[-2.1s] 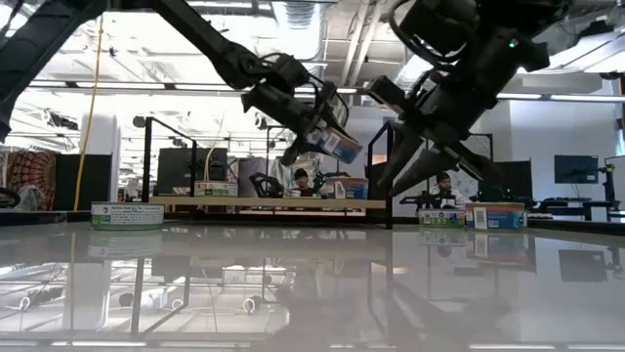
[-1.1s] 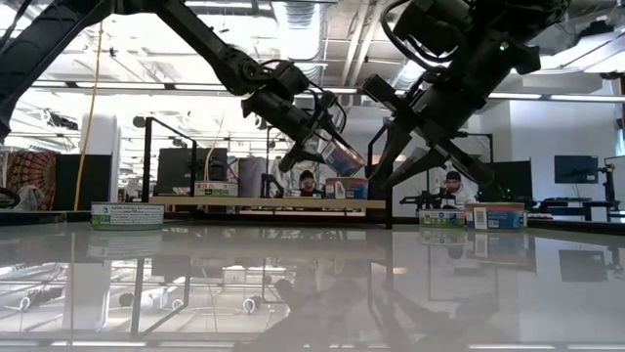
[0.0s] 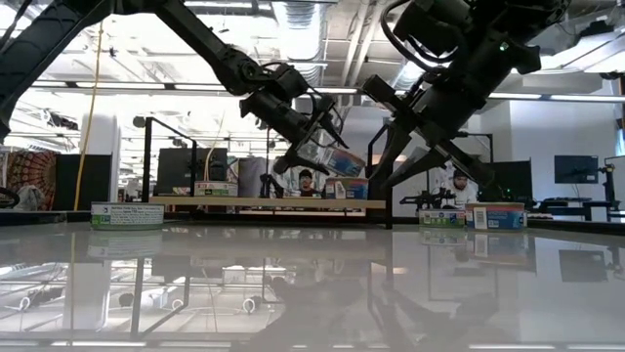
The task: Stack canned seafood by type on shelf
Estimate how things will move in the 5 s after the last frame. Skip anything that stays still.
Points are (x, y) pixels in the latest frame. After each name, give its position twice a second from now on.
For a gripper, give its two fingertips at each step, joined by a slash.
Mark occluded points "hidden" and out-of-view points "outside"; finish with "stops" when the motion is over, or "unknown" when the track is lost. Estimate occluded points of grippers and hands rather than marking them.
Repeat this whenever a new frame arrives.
robot's left gripper: (328, 171)/(345, 148) (326, 172)/(343, 149) (323, 174)/(340, 150) (314, 166)/(331, 144) (280, 148)/(298, 127) (243, 112)/(262, 85) (200, 94)/(196, 65) (157, 68)/(118, 35) (117, 79)/(62, 32) (117, 47)/outside (114, 29)/outside
robot's right gripper: (372, 182)/(381, 189) (372, 182)/(381, 190) (372, 182)/(381, 190) (373, 183)/(383, 191) (382, 184)/(392, 193) (384, 181)/(394, 190) (363, 159)/(373, 170) (343, 116)/(346, 120) (328, 67)/(328, 68) (234, 110)/(235, 112) (144, 143)/(146, 146)

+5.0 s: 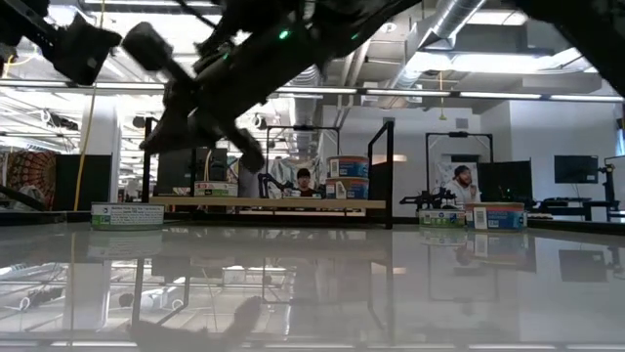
green and white tuna can: (127, 216) (127, 216) (192, 220) (253, 225) (296, 229) (305, 230) stops
robot's left gripper: (114, 29)/outside (94, 24)/outside (93, 28)/outside (106, 61)/(53, 14) (124, 102)/(87, 66) (162, 112)/(138, 82) (184, 104)/(170, 72) (185, 105)/(178, 66) (209, 108)/(203, 74) (212, 123)/(207, 93) (211, 124)/(207, 94)
robot's right gripper: (144, 143)/(146, 146) (143, 181)/(144, 182) (187, 218)/(189, 218) (286, 222)/(287, 222) (311, 129)/(312, 130) (424, 70)/(425, 72) (416, 94)/(418, 97) (393, 106)/(398, 112) (398, 89)/(407, 105) (369, 137)/(395, 171) (346, 178)/(368, 199)

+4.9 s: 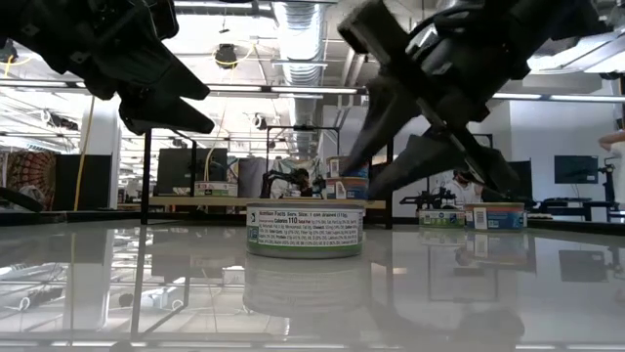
green and white tuna can: (305, 230) (305, 230) (305, 230) (295, 230) (295, 229) (299, 227) (299, 222) (301, 215) (302, 212) stops
robot's left gripper: (211, 124)/(207, 94) (212, 125)/(208, 95) (213, 125)/(210, 96) (213, 124)/(210, 95) (205, 134)/(209, 95) (199, 139)/(213, 92) (141, 203)/(178, 145) (206, 230)/(250, 158) (223, 238)/(268, 170) (237, 244)/(282, 183) (257, 249)/(302, 187)
robot's right gripper: (344, 176)/(366, 197) (339, 176)/(359, 196) (350, 184)/(370, 203) (343, 207)/(364, 226) (345, 211)/(352, 218) (347, 213)/(349, 215) (348, 214)/(350, 216) (354, 219)/(356, 221) (360, 224)/(363, 226) stops

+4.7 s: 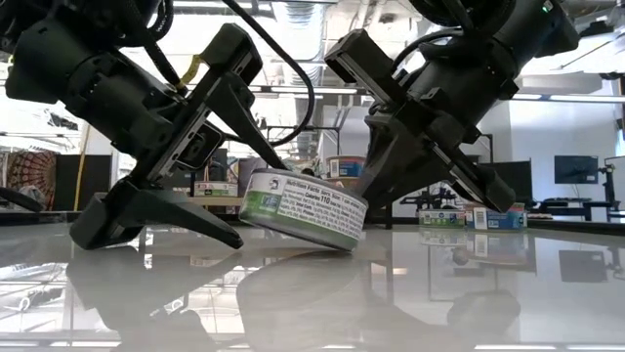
green and white tuna can: (304, 210) (305, 208) (307, 205) (309, 203) (306, 190) (286, 132) (266, 112) (260, 110) (244, 123) (229, 144) (233, 151)
robot's left gripper: (240, 244)/(285, 184) (263, 263)/(312, 198) (265, 257)/(302, 208) (271, 250)/(294, 220) (287, 210)/(305, 183) (266, 146)/(280, 129) (259, 122)/(269, 110) (253, 118)/(263, 109) (249, 119)/(259, 112) (218, 148)/(232, 143) (222, 149)/(235, 144)
robot's right gripper: (359, 221)/(361, 223) (359, 222)/(361, 224) (360, 222)/(363, 224) (359, 213)/(369, 221) (439, 164)/(460, 177) (446, 166)/(465, 177) (425, 173)/(446, 183) (410, 180)/(428, 188) (407, 184)/(422, 190) (403, 184)/(417, 190) (395, 180)/(409, 187)

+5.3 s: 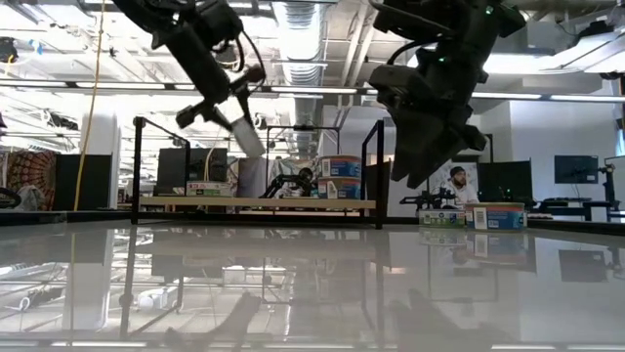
green and white tuna can: (248, 138) (252, 121) (248, 109) (231, 98) (215, 79) (212, 55) (243, 68) (275, 81) (301, 94) (307, 102) (313, 111)
robot's left gripper: (241, 132)/(252, 125) (249, 98)/(260, 87) (231, 117)/(240, 99) (230, 93)/(238, 71) (213, 79)/(221, 57) (214, 66)/(221, 41) (212, 74)/(220, 48) (199, 99)/(217, 56) (190, 55)/(201, 21) (133, 91)/(161, 87) (138, 132)/(162, 132)
robot's right gripper: (396, 180)/(410, 187) (473, 178)/(484, 187) (397, 82)/(401, 108) (290, 74)/(299, 118) (237, 73)/(245, 116) (225, 49)/(232, 88) (224, 52)/(229, 84) (245, 77)/(255, 103) (317, 87)/(330, 106) (325, 101)/(339, 118) (328, 105)/(342, 122)

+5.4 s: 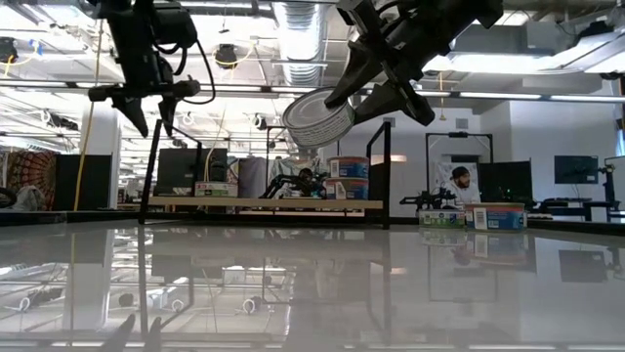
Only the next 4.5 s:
green and white tuna can: (318, 118) (301, 115) (283, 112) (257, 110) (235, 129) (226, 156) (220, 159) (215, 162) (216, 174) (216, 174)
robot's left gripper: (156, 139)/(176, 138) (136, 132)/(157, 132) (146, 101)/(164, 89) (159, 108)/(169, 87) (124, 146)/(124, 126) (133, 130)/(132, 105) stops
robot's right gripper: (329, 105)/(343, 122) (329, 104)/(343, 122) (317, 89)/(330, 106) (261, 96)/(275, 110) (228, 106)/(240, 119) (227, 140)/(238, 153) (219, 138)/(231, 154) (220, 136)/(232, 151) (224, 145)/(236, 159) (234, 104)/(244, 116)

